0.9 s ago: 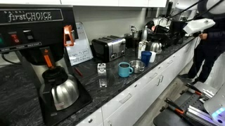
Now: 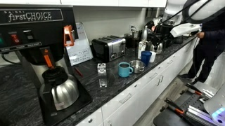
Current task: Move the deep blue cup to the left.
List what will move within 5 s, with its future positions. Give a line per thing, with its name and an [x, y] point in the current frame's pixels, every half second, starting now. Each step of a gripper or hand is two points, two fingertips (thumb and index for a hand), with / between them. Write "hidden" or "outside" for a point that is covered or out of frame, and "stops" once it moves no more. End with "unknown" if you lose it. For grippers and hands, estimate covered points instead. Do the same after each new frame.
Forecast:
human hand on the right: [198, 34]/[197, 35] [196, 32]/[195, 33] [185, 29]/[183, 30] [178, 27]/[176, 28] [174, 27]/[172, 28] [175, 28]/[173, 29] [185, 29]/[183, 31] [195, 32]/[193, 33] [201, 32]/[199, 33] [196, 24]/[194, 26] [187, 17]/[185, 18]
human hand on the left: outside outside outside outside outside [171, 24]/[169, 25] outside [173, 27]/[171, 29] [179, 28]/[177, 29] [182, 24]/[180, 25] [182, 23]/[180, 24]
gripper: [166, 45]/[156, 49] [158, 47]/[147, 50] [156, 47]/[145, 50] [156, 47]/[145, 50] [155, 48]/[144, 50] [155, 50]/[145, 51] [157, 51]/[146, 52] [157, 53]/[147, 55] [154, 56]/[149, 57] [150, 56]/[149, 56] [148, 55]/[148, 56]

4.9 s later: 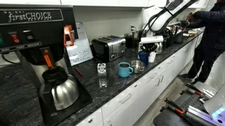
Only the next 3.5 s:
deep blue cup: [144, 58] [143, 57] [135, 55] [126, 53] [118, 52] [111, 57] [107, 64] [106, 65]
human hand on the right: [189, 15]/[187, 17] [181, 22]/[178, 23] [180, 23]/[177, 25] [179, 25]/[177, 26] [178, 26]/[175, 28] [170, 27]/[168, 28] [168, 27]/[166, 28] [167, 26]/[165, 27]
gripper: [149, 56]/[148, 56] [148, 55]/[147, 55] [142, 51]/[142, 51] [133, 47]/[132, 47] [123, 50]/[122, 50] [116, 54]/[116, 54] [112, 61]/[111, 61] [112, 61]/[110, 62]

